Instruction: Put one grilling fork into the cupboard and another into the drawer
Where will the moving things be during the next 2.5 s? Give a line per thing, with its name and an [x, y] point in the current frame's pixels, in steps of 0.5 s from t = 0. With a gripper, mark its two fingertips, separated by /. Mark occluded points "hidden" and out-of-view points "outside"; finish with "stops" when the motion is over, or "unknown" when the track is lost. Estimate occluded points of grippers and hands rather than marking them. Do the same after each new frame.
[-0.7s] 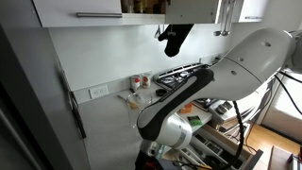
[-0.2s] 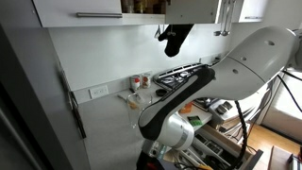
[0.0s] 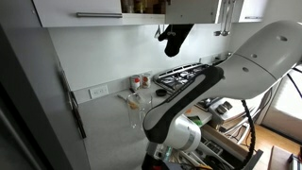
gripper: outside outside outside outside outside [213, 158]/outside

